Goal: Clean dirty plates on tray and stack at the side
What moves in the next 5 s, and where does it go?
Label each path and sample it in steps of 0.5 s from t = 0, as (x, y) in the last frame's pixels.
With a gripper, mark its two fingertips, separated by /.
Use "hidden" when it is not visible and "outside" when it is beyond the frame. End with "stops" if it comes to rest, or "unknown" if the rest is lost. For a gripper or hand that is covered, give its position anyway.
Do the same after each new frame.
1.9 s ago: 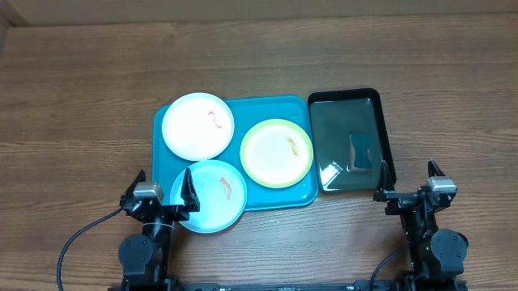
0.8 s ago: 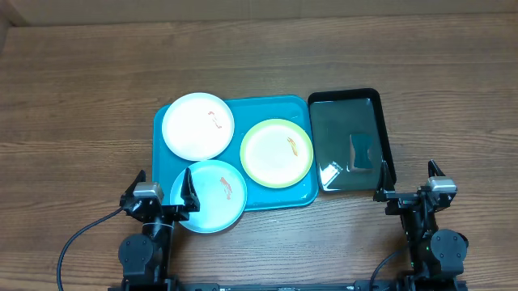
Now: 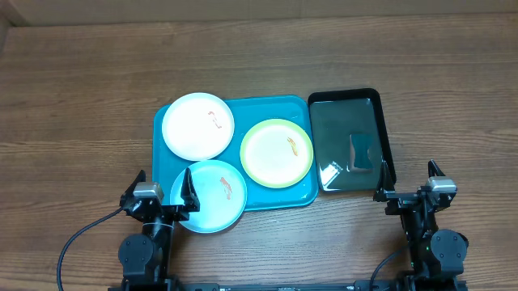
robot's left gripper: (145, 172)/(187, 170) (145, 172)/(187, 170) (145, 172)/(187, 170) (145, 172)/(187, 170) (145, 172)/(187, 170) (145, 172)/(187, 170) (149, 171)/(190, 170) (162, 166)/(202, 169) (167, 134)/(209, 126) (214, 148)/(214, 148) (232, 150)/(239, 150)
robot's right gripper: (381, 164)/(426, 161) (381, 163)/(426, 161) (381, 163)/(426, 161) (381, 163)/(426, 161) (381, 163)/(426, 161) (381, 163)/(426, 161) (381, 161)/(421, 163) (388, 153)/(425, 156) (381, 122)/(425, 136) (365, 129)/(406, 143) (355, 134)/(392, 143)

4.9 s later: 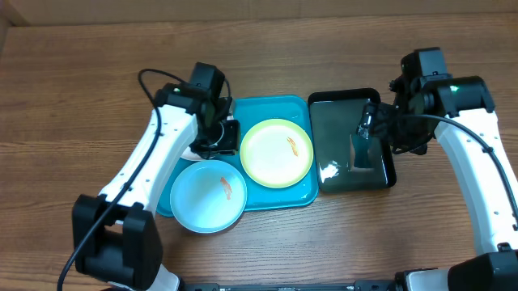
robot's left gripper: (228, 151)/(237, 150) (234, 153)/(237, 153) (237, 157)/(240, 157) (237, 157)/(242, 157) (239, 157)/(243, 157) (239, 156)/(242, 156) (240, 156)/(240, 156) (235, 153)/(235, 153) stops
robot's right gripper: (355, 134)/(392, 143) (356, 129)/(393, 137) (356, 129)/(392, 137) (356, 130)/(393, 137) (354, 133)/(391, 140) (353, 134)/(392, 140) (350, 145)/(383, 150) (351, 150)/(384, 154) (355, 150)/(383, 153) (355, 154)/(378, 157) (356, 155)/(374, 157)

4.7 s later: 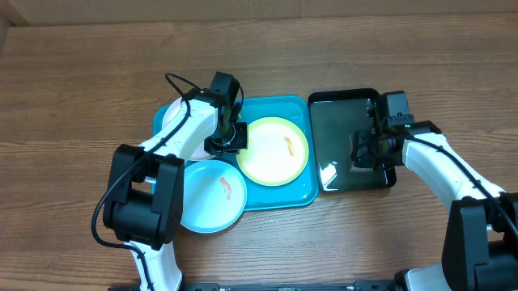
green sponge: (361, 152) (362, 151) (362, 151) (362, 148) (362, 143) (362, 143) (362, 140) (363, 138) (338, 134) (306, 131) (291, 133)
robot's right gripper: (356, 154)/(375, 156) (355, 159)/(372, 161) (363, 165)/(365, 165) (362, 153)/(363, 153) (363, 146)/(363, 146) (361, 148)/(362, 148) (364, 144)/(364, 144) (363, 140)/(363, 140) (361, 152)/(362, 152) (317, 123)/(318, 123) (287, 142)/(287, 142)

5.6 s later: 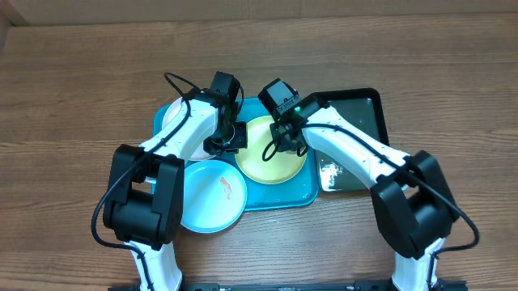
green sponge: (286, 140) (294, 139) (288, 137) (285, 138) (285, 143) (274, 149) (264, 155) (303, 140) (344, 139) (360, 158) (358, 162)
robot's right gripper: (295, 143)/(295, 143) (303, 143)/(303, 143) (287, 135)/(287, 135) (290, 145)/(291, 145) (297, 147)/(297, 147) (295, 150)/(295, 150) (267, 158)/(267, 158) (277, 133)/(277, 133) (353, 143)/(353, 143) (351, 165)/(368, 165) (359, 121)/(389, 124)

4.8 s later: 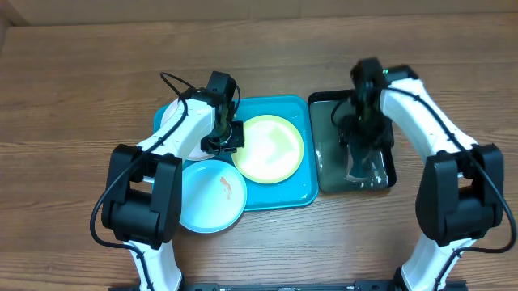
yellow plate: (267, 150) (267, 150) (272, 154) (274, 106) (315, 96) (341, 81) (363, 69) (363, 72) (350, 88) (327, 93) (252, 83)
robot's left gripper: (229, 151)/(233, 150) (230, 154)/(236, 153) (236, 155)/(236, 155) (238, 108)/(238, 108) (278, 94)/(278, 94) (302, 82)/(302, 82) (343, 65)/(343, 66) (345, 62)/(345, 62) (324, 94)/(324, 94) (300, 114)/(300, 114) (217, 96)/(217, 96)
robot's right gripper: (344, 147)/(372, 147) (405, 113)/(443, 128) (420, 113)/(458, 131) stops

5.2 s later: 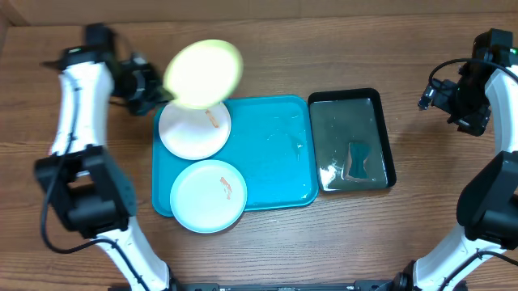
yellow plate: (203, 74) (162, 94) (121, 114) (115, 122) stops
robot's left gripper: (172, 98)/(173, 98) (86, 135)/(86, 135) (80, 137)/(80, 137) (80, 147)/(94, 133) (123, 129)/(135, 118) (172, 124)/(186, 118) (193, 123)/(206, 119) stops
robot's right gripper: (419, 113)/(458, 131) (419, 113)/(458, 131) (419, 113)/(458, 131) (419, 113)/(458, 130) (419, 113)/(458, 130) (406, 100)/(416, 106) (310, 96)/(310, 96) (283, 96)/(283, 96) (282, 92)/(282, 92) (288, 100)/(288, 100) (286, 88)/(291, 87)

